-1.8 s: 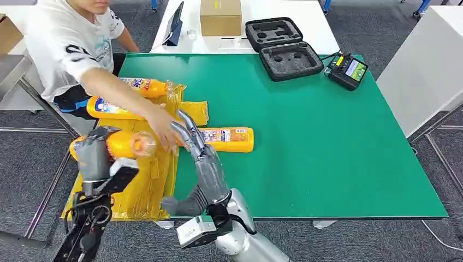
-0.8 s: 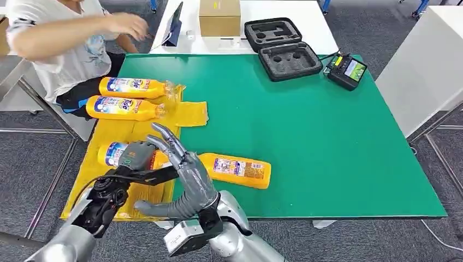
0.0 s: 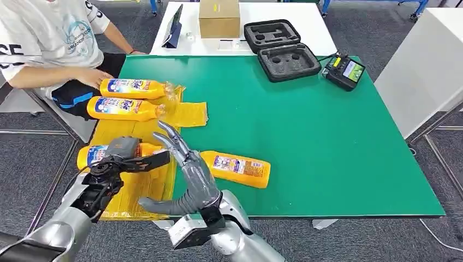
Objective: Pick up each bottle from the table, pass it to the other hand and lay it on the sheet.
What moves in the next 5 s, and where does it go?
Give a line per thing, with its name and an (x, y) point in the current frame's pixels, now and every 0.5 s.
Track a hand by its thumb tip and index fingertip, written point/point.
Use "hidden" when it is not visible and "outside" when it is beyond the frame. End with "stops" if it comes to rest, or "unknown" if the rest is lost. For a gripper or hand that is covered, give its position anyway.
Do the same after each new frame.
orange detergent bottle: (122, 156) (122, 154) (123, 155) (124, 155) (124, 156) (120, 139) (117, 127) stops
orange detergent bottle: (229, 167) (229, 167) (229, 167) (229, 168) (229, 168) (229, 167) (229, 166) (230, 162) (208, 161) (192, 150) (204, 130)
left robot hand: (136, 165)/(137, 140) (133, 164)/(137, 138) (122, 144)/(116, 123) (111, 125)/(95, 108) (98, 124)/(60, 106) (91, 137)/(37, 116) (91, 143)/(34, 121) (91, 143)/(33, 120) (94, 143)/(38, 121) (106, 148)/(60, 125) (138, 163)/(113, 131)
right robot hand: (139, 201)/(153, 134) (141, 198)/(157, 132) (144, 198)/(158, 134) (146, 197)/(159, 135) (176, 189)/(183, 137) (211, 182)/(213, 143) (224, 180)/(227, 148) (227, 177)/(232, 150) (214, 178)/(216, 149) (202, 173)/(205, 140) (207, 158)/(220, 126)
human hand on the left: (111, 77)/(114, 83) (106, 82)/(103, 91) (94, 88)/(92, 99) (83, 95)/(80, 106) (80, 126)/(80, 144) (83, 125)/(82, 154) (97, 92)/(94, 111) (112, 77)/(104, 89) stops

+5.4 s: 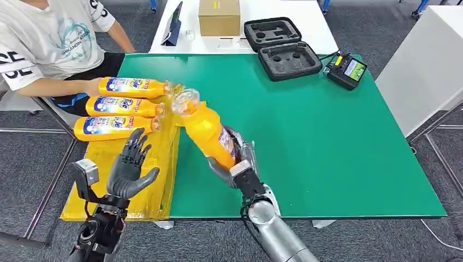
orange detergent bottle: (207, 131) (171, 159) (161, 172) (156, 172) (149, 169) (139, 158) (127, 154) (120, 163) (115, 168) (111, 173) (112, 173)
left robot hand: (157, 170)/(141, 130) (174, 176)/(162, 131) (174, 181)/(169, 141) (171, 180)/(169, 149) (161, 178)/(156, 149) (146, 181)/(148, 140) (142, 176)/(145, 143) (132, 177)/(134, 147) (128, 181)/(130, 152) (125, 185)/(128, 155) (130, 187)/(132, 151)
right robot hand: (209, 159)/(223, 128) (182, 186)/(188, 151) (174, 195)/(178, 160) (170, 197)/(175, 159) (165, 204)/(169, 155) (167, 203)/(165, 151) (184, 189)/(178, 139) (217, 170)/(204, 129) (219, 169)/(206, 129) (221, 169)/(208, 129) (224, 168)/(207, 130)

